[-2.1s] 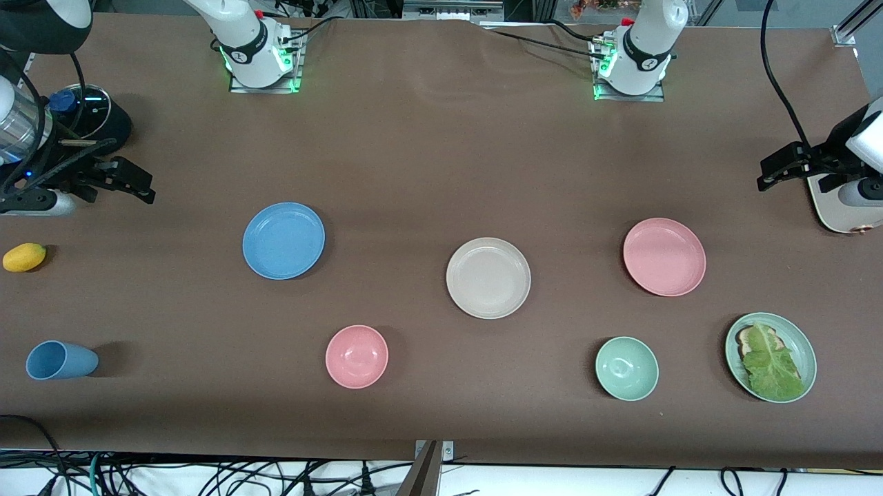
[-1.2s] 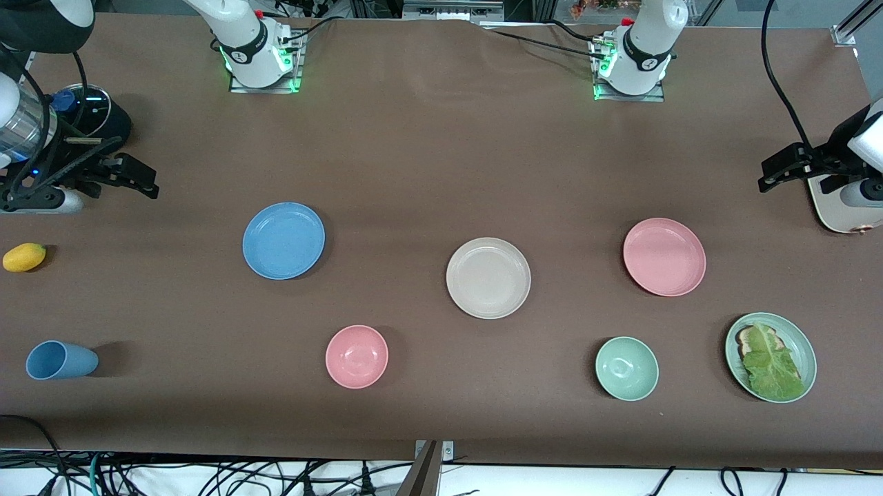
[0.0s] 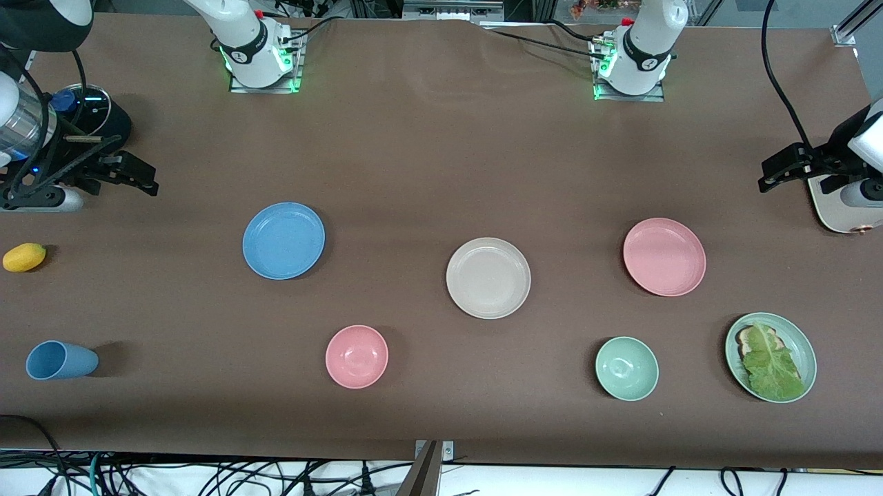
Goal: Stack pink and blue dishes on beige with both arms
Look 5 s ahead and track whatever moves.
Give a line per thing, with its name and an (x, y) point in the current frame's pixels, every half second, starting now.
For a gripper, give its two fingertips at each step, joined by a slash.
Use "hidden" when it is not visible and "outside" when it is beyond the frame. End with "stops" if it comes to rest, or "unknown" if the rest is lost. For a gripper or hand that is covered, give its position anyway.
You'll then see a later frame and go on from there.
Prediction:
robot's left gripper: (763, 186)/(820, 187) (763, 186)/(820, 187) (763, 186)/(820, 187) (763, 186)/(820, 187) (763, 186)/(821, 187) (763, 186)/(821, 187) (762, 188)/(819, 189) (749, 209)/(801, 209) (736, 244)/(781, 241) (721, 255)/(761, 253) (696, 256)/(732, 254)

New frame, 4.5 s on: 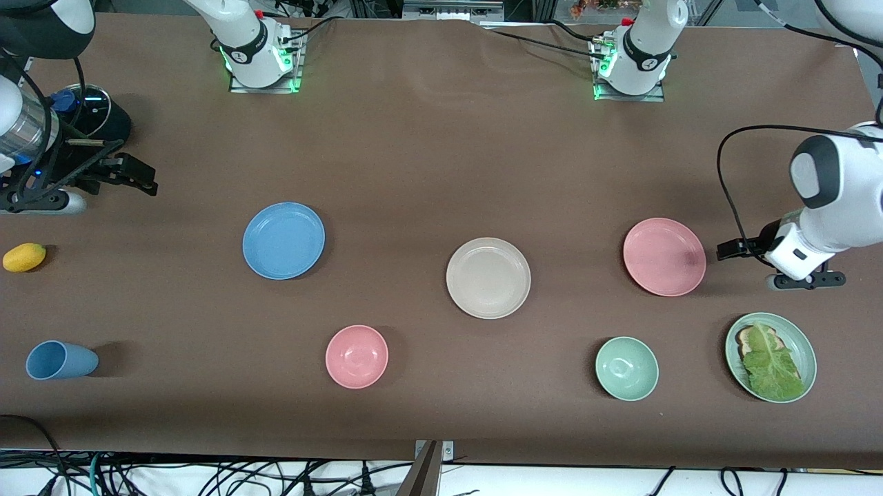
pink plate: (664, 256) (664, 256) (664, 256) (663, 258) (661, 260) (642, 257) (594, 263) (542, 270) (492, 277) stops
robot's left gripper: (721, 255)/(760, 253) (696, 256)/(732, 253) (688, 255)/(721, 253) (698, 255)/(705, 255) (701, 257)/(703, 257) (689, 252)/(691, 252) (607, 254)/(609, 254) (546, 267)/(548, 266) (531, 266)/(533, 266) (533, 276)/(557, 271) (571, 280)/(609, 275)
robot's right gripper: (101, 190)/(153, 191) (100, 190)/(153, 191) (100, 190)/(153, 191) (100, 190)/(152, 191) (100, 190)/(152, 191) (100, 190)/(152, 191) (97, 190)/(149, 191) (100, 195)/(152, 196) (104, 200)/(155, 201) (112, 207)/(163, 209) (140, 230)/(186, 231)

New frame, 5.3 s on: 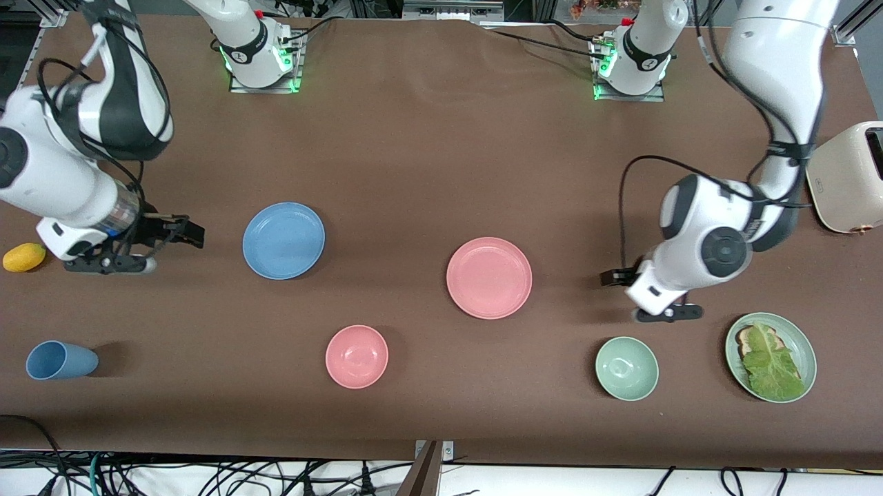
blue plate: (283, 240) (283, 240) (283, 240) (283, 240) (283, 242) (284, 247) (283, 263) (334, 262) (414, 258) (472, 267) (483, 271)
robot's left gripper: (611, 281)/(650, 278) (681, 277)/(722, 278) (715, 254)/(761, 255) (733, 200)/(786, 202) (765, 182)/(820, 180) (762, 179)/(819, 178) (765, 174)/(824, 173) (765, 174)/(823, 173) (761, 177)/(819, 177) (764, 178)/(822, 177) (777, 187)/(835, 185)
robot's right gripper: (157, 244)/(201, 245) (193, 264)/(232, 264) (225, 258)/(261, 261) (229, 247)/(264, 250) (235, 243)/(261, 246) (247, 245)/(251, 246) (239, 258)/(241, 258) (271, 260)/(273, 260) (385, 238)/(387, 238) (435, 246)/(437, 247) (449, 250)/(450, 251)

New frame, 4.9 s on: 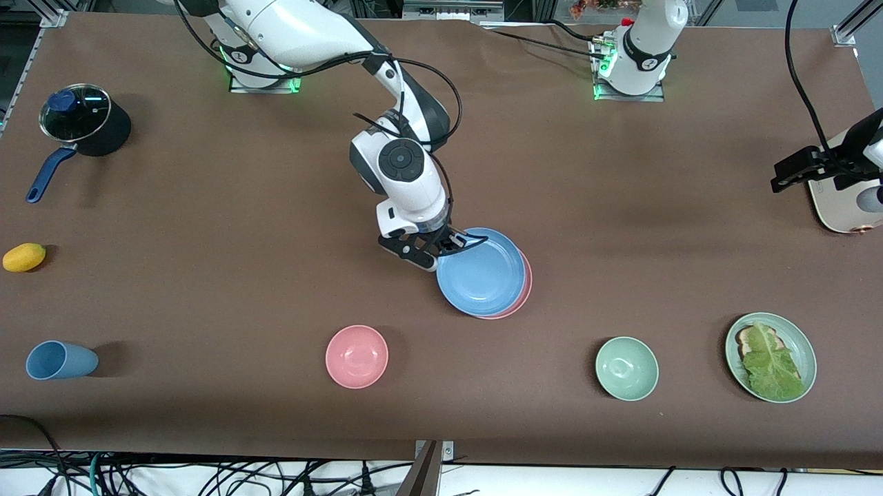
robot's left gripper: (776, 186)/(834, 183) (776, 189)/(834, 187) (778, 191)/(836, 189) (783, 195)/(841, 192) (783, 196)/(840, 192) (782, 198)/(839, 195) (781, 200)/(838, 197) stops
robot's right gripper: (444, 249)/(445, 250) (459, 247)/(461, 248) (457, 250)/(459, 251) (447, 250)/(462, 257) (419, 253)/(447, 267) (322, 261)/(363, 268) (221, 226)/(271, 229) (157, 186)/(208, 185) (142, 193)/(195, 192) (128, 196)/(181, 197) (114, 196)/(167, 199)

